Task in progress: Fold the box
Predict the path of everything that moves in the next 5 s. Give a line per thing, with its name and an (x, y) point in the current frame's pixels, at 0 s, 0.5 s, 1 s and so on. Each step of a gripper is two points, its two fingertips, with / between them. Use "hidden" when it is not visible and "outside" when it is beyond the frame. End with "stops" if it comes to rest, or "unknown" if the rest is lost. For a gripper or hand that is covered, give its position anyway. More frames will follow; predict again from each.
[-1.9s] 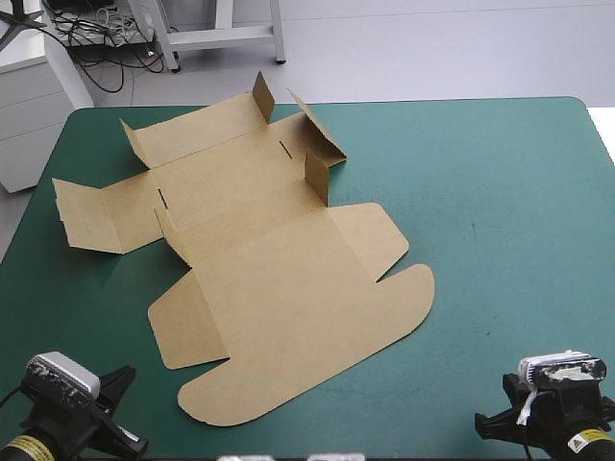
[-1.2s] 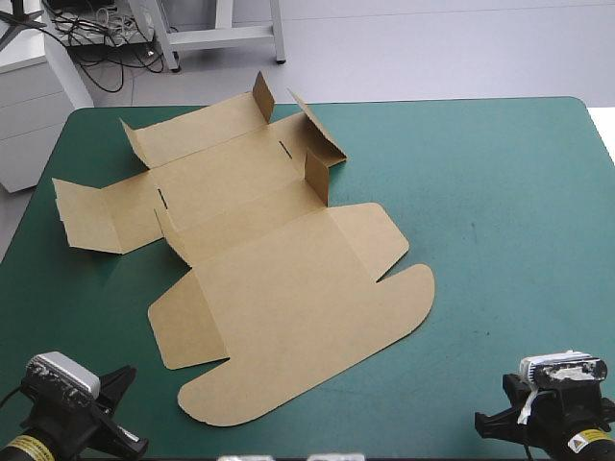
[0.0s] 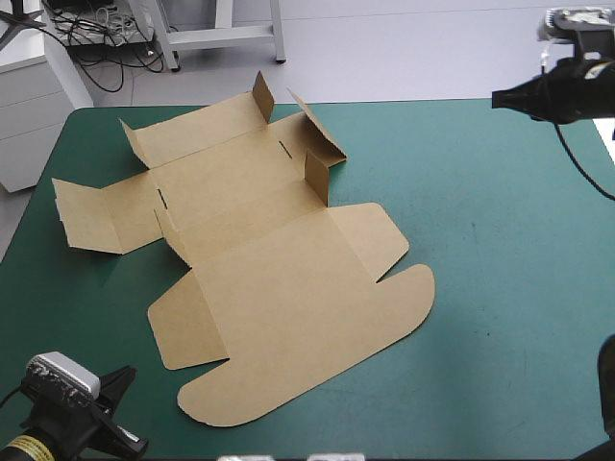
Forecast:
brown cardboard box: (254, 252) (254, 252) (254, 252) (254, 252) (254, 252) (255, 257) (256, 265) (260, 285) (264, 298) (266, 303) (268, 306)
right gripper: (493, 99)/(532, 108) (347, 134)/(383, 133) (307, 168)/(339, 165) (302, 166)/(329, 168) (300, 181)/(325, 180) (301, 191)/(320, 189) (303, 201)/(314, 196) (303, 214)/(308, 207) (305, 218)/(308, 210) (300, 216)/(303, 208) (293, 216)/(297, 204)

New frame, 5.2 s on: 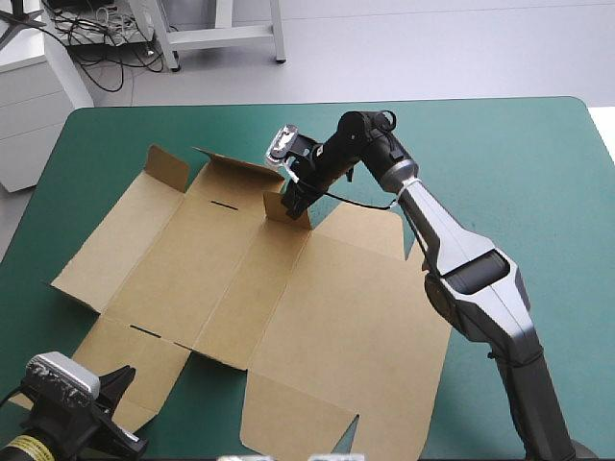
left gripper: (133, 369)/(146, 444) (133, 369)/(146, 444) (133, 369)/(146, 444) (133, 369)/(146, 444) (132, 368)/(146, 443) (132, 362)/(148, 434) (144, 321)/(163, 378) (168, 233)/(193, 259) (108, 185)/(103, 197) (86, 208)/(77, 221) (95, 230)/(83, 241)
right gripper: (291, 216)/(296, 202) (330, 173)/(345, 160) (377, 137)/(401, 126) (457, 168)/(486, 154) (497, 294)/(528, 279) (509, 378)/(541, 363) (508, 401)/(541, 383) (506, 392)/(540, 375) stops

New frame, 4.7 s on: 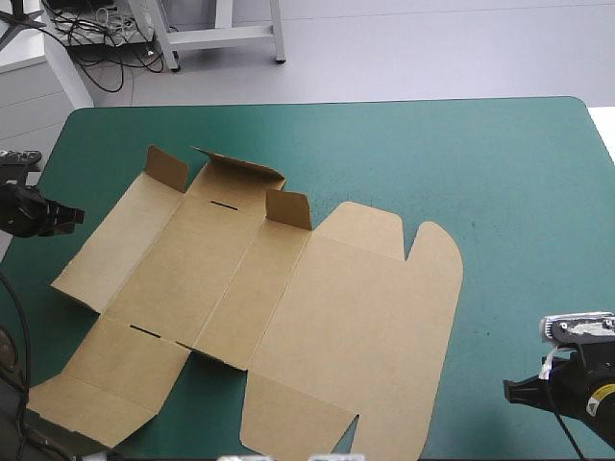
brown cardboard box: (268, 306) (268, 306) (272, 307) (294, 314) (305, 316) (308, 317) (311, 318) (313, 318) (311, 318) (314, 315) (349, 305)
left gripper: (84, 215)/(74, 229) (105, 243)/(91, 253) (127, 255)/(112, 262) (146, 264)/(139, 267) (155, 267)/(150, 270) (160, 270)/(154, 272) (163, 273)/(158, 275) (160, 281)/(155, 282) (162, 281)/(157, 281) (202, 246)/(197, 243) (259, 197)/(256, 189)

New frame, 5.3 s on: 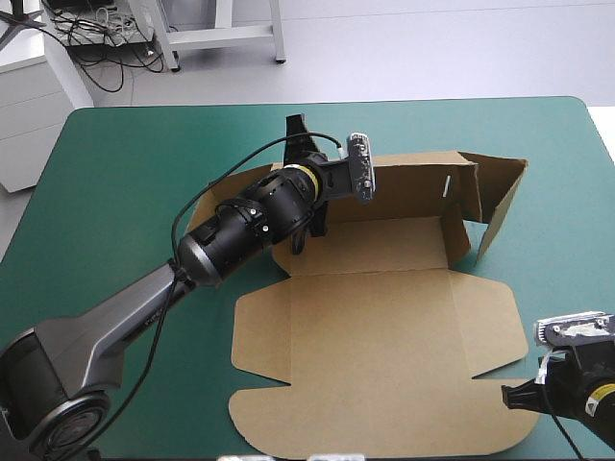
brown cardboard box: (372, 299) (393, 287) (395, 291) (396, 295) (397, 297) (397, 297) (396, 297) stops
left gripper: (297, 165)/(295, 154) (336, 165)/(336, 152) (343, 170)/(344, 157) (350, 176)/(351, 163) stops
right gripper: (504, 396)/(538, 378) (504, 381)/(540, 362) (498, 373)/(522, 348) (491, 365)/(503, 335) (506, 271)/(528, 247) (496, 159)/(518, 166) (493, 138)/(510, 156) (495, 148)/(509, 165) (496, 159)/(508, 176) (490, 197)/(505, 214) (481, 201)/(492, 217)

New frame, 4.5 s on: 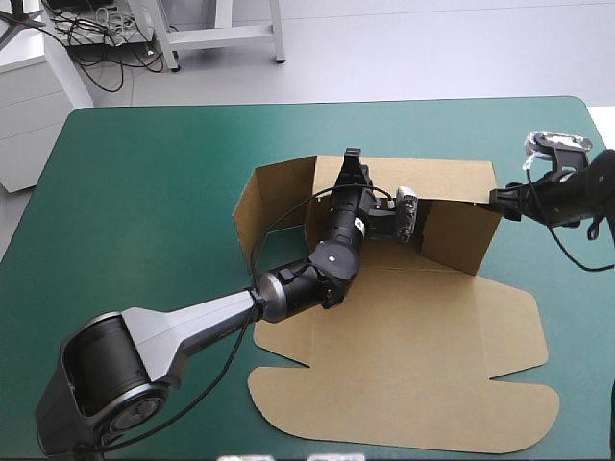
brown cardboard box: (392, 300) (392, 299) (391, 299) (391, 299) (391, 299) (393, 300) (393, 304) (382, 307) (371, 310) (363, 310) (363, 302)
left gripper: (350, 178)/(352, 165) (350, 177)/(352, 165) (350, 177)/(352, 165) (350, 177)/(352, 164) (350, 177)/(352, 165) (354, 187)/(358, 159) (319, 194)/(340, 145) (200, 167)/(262, 141) (80, 141)/(184, 137) (30, 135)/(125, 145) (110, 167)/(110, 175)
right gripper: (490, 197)/(505, 214) (481, 201)/(493, 217) (472, 205)/(480, 220) (462, 208)/(467, 223) (464, 211)/(469, 221) (467, 216)/(475, 218) (460, 209)/(468, 211) (440, 202)/(451, 206) (421, 195)/(434, 200) (406, 187)/(422, 193) (400, 179)/(419, 186)

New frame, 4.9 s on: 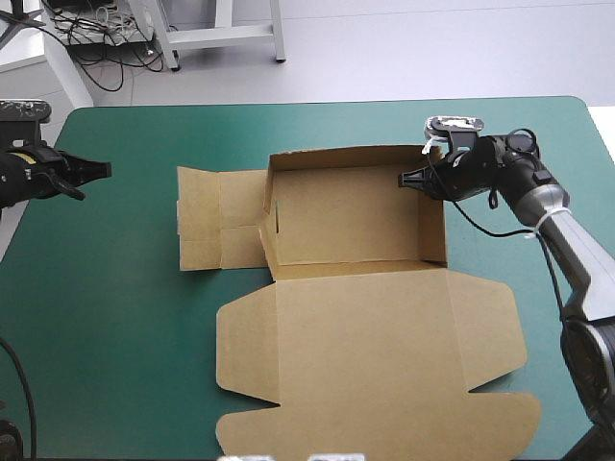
brown cardboard box: (363, 303) (359, 297) (357, 293) (357, 293) (355, 294) (352, 293) (360, 258) (370, 211) (365, 215) (365, 236) (357, 246)
left gripper: (110, 166)/(110, 174) (112, 173)/(112, 180) (114, 176)/(114, 184) (116, 177)/(116, 184) (116, 178)/(116, 185) (118, 179)/(118, 187) (127, 182)/(126, 192) (157, 177)/(155, 188) (204, 164)/(202, 174) (232, 164)/(231, 172) (246, 161)/(245, 170)
right gripper: (400, 180)/(419, 186) (400, 172)/(420, 182) (411, 165)/(432, 178) (416, 168)/(439, 187) (402, 185)/(424, 207) (407, 194)/(425, 210) (434, 163)/(447, 181) (473, 124)/(478, 144) (468, 128)/(470, 145) (446, 137)/(452, 155) (422, 143)/(434, 160)

